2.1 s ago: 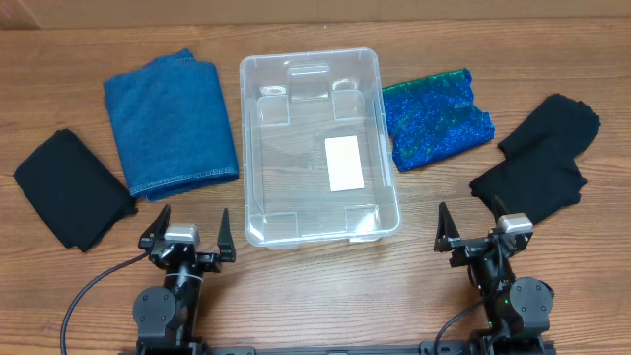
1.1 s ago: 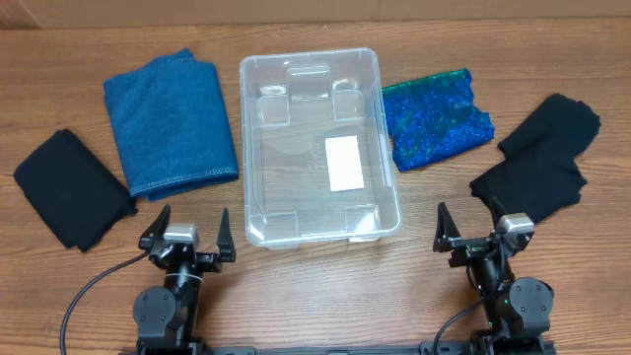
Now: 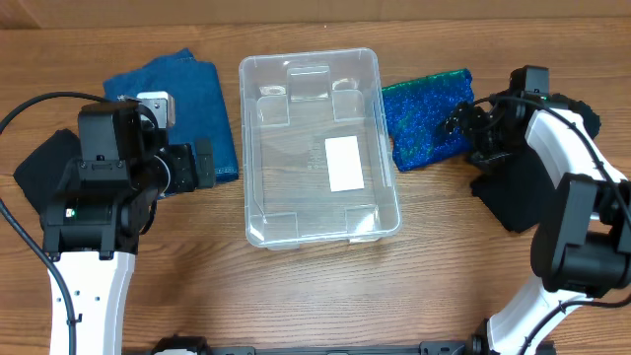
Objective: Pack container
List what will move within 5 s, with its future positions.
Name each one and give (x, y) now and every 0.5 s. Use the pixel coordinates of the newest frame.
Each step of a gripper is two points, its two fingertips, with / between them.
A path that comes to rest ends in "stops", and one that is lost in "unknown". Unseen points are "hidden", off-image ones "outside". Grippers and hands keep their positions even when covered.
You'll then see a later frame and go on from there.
sparkly blue-green cloth: (435, 118) (430, 113) (408, 83) (308, 145) (319, 132) stops
small black cloth: (528, 187) (528, 187) (528, 187) (528, 187) (528, 187) (521, 163) (510, 129) (476, 117) (377, 166) (323, 191) (323, 191)
right gripper: (454, 134)/(449, 120) (444, 139)/(447, 131) (421, 99)/(417, 88) (329, 147)/(322, 133) (402, 117)/(401, 88) (473, 110)/(477, 82) (497, 118)/(500, 97) (487, 133)/(487, 118) (384, 166)/(378, 154) (400, 122)/(398, 94) (499, 130)/(501, 109)

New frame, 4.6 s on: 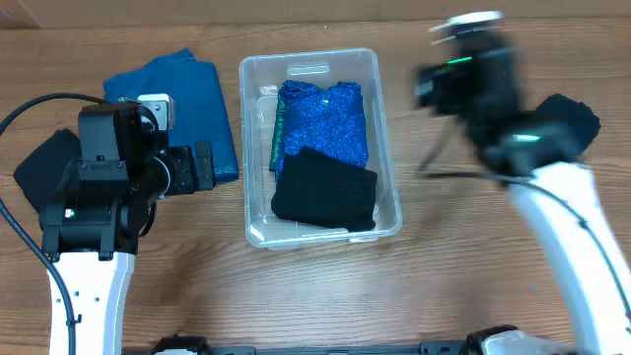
small black cloth: (548, 137) (548, 137) (514, 108) (427, 91) (325, 195) (311, 193) (314, 193) stops
large folded black cloth: (74, 189) (74, 189) (74, 189) (74, 189) (74, 189) (74, 189) (74, 189) (74, 189) (74, 189) (74, 189) (75, 176)
left gripper: (204, 142)/(208, 180) (204, 144)/(208, 182) (204, 145)/(208, 183) (204, 145)/(208, 183) (204, 146)/(208, 184) (204, 148)/(208, 186) (204, 148)/(208, 186) (204, 148)/(208, 186) outside outside (48, 176)/(49, 192)
right gripper: (420, 105)/(421, 71) (511, 134)/(513, 115) (532, 124)/(533, 112) (450, 108)/(447, 95) (327, 200)/(321, 188) (304, 200)/(301, 184) (299, 188)/(292, 175) (303, 180)/(291, 166) (366, 155)/(358, 127) (416, 134)/(411, 97) (416, 134)/(411, 97)

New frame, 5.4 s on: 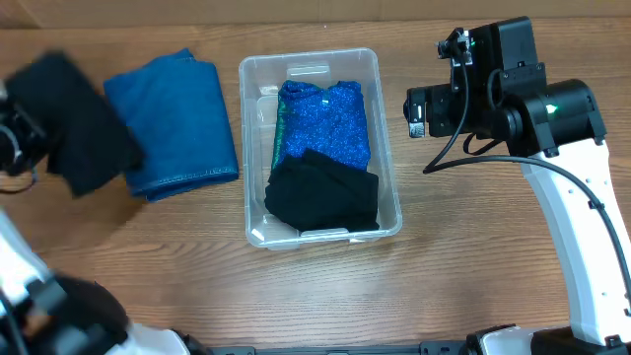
large folded black cloth: (74, 122) (252, 144) (319, 181) (317, 191) stops
folded blue jeans: (172, 125) (172, 125) (172, 125) (172, 125) (172, 125) (172, 125) (172, 125) (178, 127) (182, 119) (218, 94) (334, 120)
left gripper: (53, 130)/(55, 140) (242, 146)/(233, 161) (310, 179)/(287, 190) (322, 171)/(293, 188) (324, 178)/(304, 193) (255, 162)/(251, 177) (146, 115)/(155, 137) (125, 112)/(134, 128) (158, 117)/(157, 126) (220, 73)/(215, 95) (346, 81)/(346, 111)
right gripper: (416, 134)/(411, 97) (422, 133)/(417, 95) (424, 132)/(420, 94) (458, 119)/(463, 81) (490, 111)/(503, 72) (496, 112)/(511, 71) (496, 113)/(511, 72) (496, 114)/(510, 73) (496, 116)/(509, 75) stops

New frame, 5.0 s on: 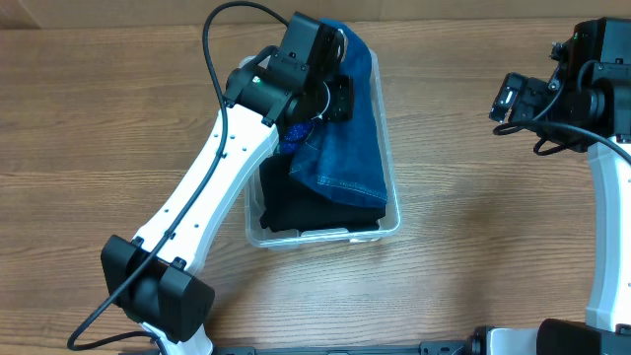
folded blue jeans: (336, 118) (315, 135) (315, 135) (316, 140) (315, 144) stops
left gripper: (350, 81)/(350, 110) (304, 85)/(304, 115) (320, 118)/(314, 133) (288, 120)/(284, 140) (235, 71)/(232, 112) (174, 89)/(183, 131) (171, 177)/(183, 221) (190, 238)/(200, 279) (190, 238)/(200, 279) (190, 238)/(200, 279) (167, 227)/(195, 250)
right gripper: (496, 118)/(509, 78) (496, 118)/(509, 78) (496, 118)/(509, 78) (491, 115)/(500, 76) (481, 109)/(483, 72) (459, 129)/(454, 90) (476, 209)/(470, 165) (468, 257)/(474, 220) (463, 226)/(504, 208) (450, 206)/(507, 199) (445, 204)/(499, 197)

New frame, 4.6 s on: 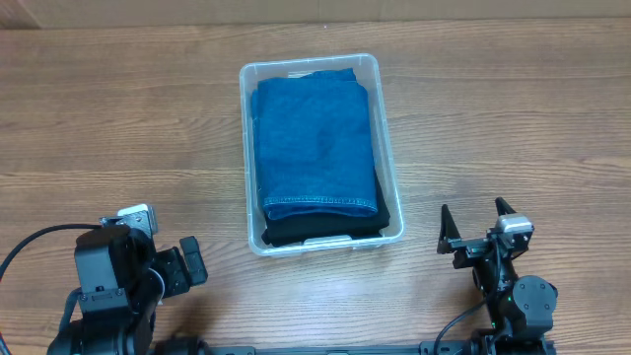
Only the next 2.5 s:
left gripper: (190, 238)/(200, 279) (159, 223)/(192, 240) (134, 212)/(188, 208) (141, 210)/(197, 207) (148, 208)/(205, 206) (153, 207)/(212, 205)

